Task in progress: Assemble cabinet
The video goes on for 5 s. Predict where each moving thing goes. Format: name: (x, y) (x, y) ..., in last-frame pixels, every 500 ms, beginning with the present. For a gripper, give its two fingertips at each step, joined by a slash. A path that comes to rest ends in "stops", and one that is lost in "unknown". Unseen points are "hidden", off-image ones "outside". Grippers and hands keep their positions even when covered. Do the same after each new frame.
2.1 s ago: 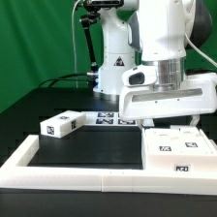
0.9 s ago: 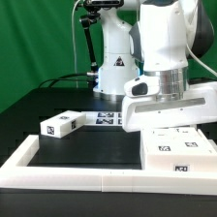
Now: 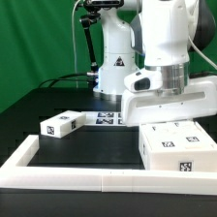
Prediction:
white cabinet body with doors: (181, 148) (181, 135) (180, 138) (177, 150) (177, 150) (177, 150) (177, 150) (177, 150) (178, 149) (179, 144) (179, 140)
gripper: (161, 142)/(181, 139) (159, 126)/(179, 123) (156, 125)/(176, 122) (157, 122)/(175, 120) (150, 124)/(180, 120) (142, 134)/(176, 129) (143, 144)/(177, 138) (152, 147)/(168, 144) (155, 146)/(164, 144) (154, 134)/(163, 132) (162, 115)/(171, 113)

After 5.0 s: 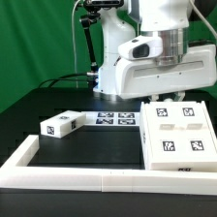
white cabinet body with doors: (179, 140) (178, 139) (176, 136) (175, 139) stops
gripper: (162, 115)/(171, 113) (162, 112)/(171, 111) (169, 97)/(177, 95) (167, 92)/(174, 91) (167, 89)/(177, 87) (132, 101)/(166, 96) (98, 101)/(134, 98) (95, 101)/(129, 102) (71, 104)/(99, 108) (69, 106)/(97, 109) (50, 109)/(78, 112)

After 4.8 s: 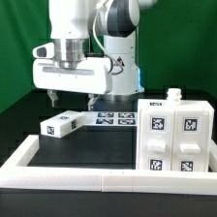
white cabinet top block: (63, 124) (63, 124) (63, 124) (75, 122) (99, 109) (128, 90) (141, 84) (146, 78) (152, 73) (163, 72) (167, 73)
gripper: (56, 108)/(84, 111) (47, 113)/(75, 117) (51, 122)/(79, 126) (61, 124)/(82, 127) (85, 111)/(107, 112) (121, 88)/(145, 89) (131, 85)/(156, 86) (137, 76)/(164, 77) (139, 74)/(168, 74) (148, 71)/(180, 70) (149, 74)/(182, 74)

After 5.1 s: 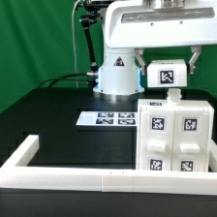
white cabinet body with doors: (174, 140) (174, 140) (176, 139) (178, 139) (179, 139) (179, 139) (179, 139) (181, 138) (183, 138) stops
white cabinet top block: (167, 73) (175, 82) (178, 87) (180, 90) (180, 91) (178, 91) (179, 91) (182, 91) (185, 91) stops
gripper: (150, 75)/(184, 74) (156, 83)/(190, 83) (162, 90)/(196, 90) (162, 93)/(196, 92) (162, 93)/(196, 92) (164, 92)/(196, 93) (170, 91)/(196, 95) (177, 91)/(193, 96) (184, 90)/(190, 96) (189, 85)/(194, 94) (193, 75)/(200, 80)

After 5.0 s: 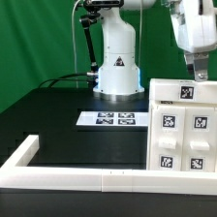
gripper: (193, 75)/(200, 80) (187, 75)/(210, 78) (180, 75)/outside (173, 77)/outside (174, 76)/outside (180, 79)/(207, 73) (184, 83)/(191, 76) (182, 97)/(187, 89) (180, 96)/(185, 91) (169, 96)/(193, 92) (166, 95)/(197, 93)

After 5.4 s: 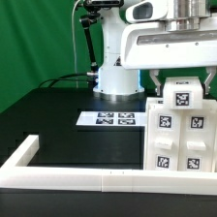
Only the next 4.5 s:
white cabinet top block: (183, 93) (184, 92) (184, 92) (187, 91) (184, 92) (182, 93) stops
gripper: (166, 95)/(199, 94) (172, 94)/(201, 95) (176, 93)/(198, 96) (185, 92)/(193, 96) (191, 92)/(190, 97) (193, 87)/(193, 93) (196, 77)/(199, 80) (187, 76)/(215, 74) (180, 76)/outside (174, 77)/outside

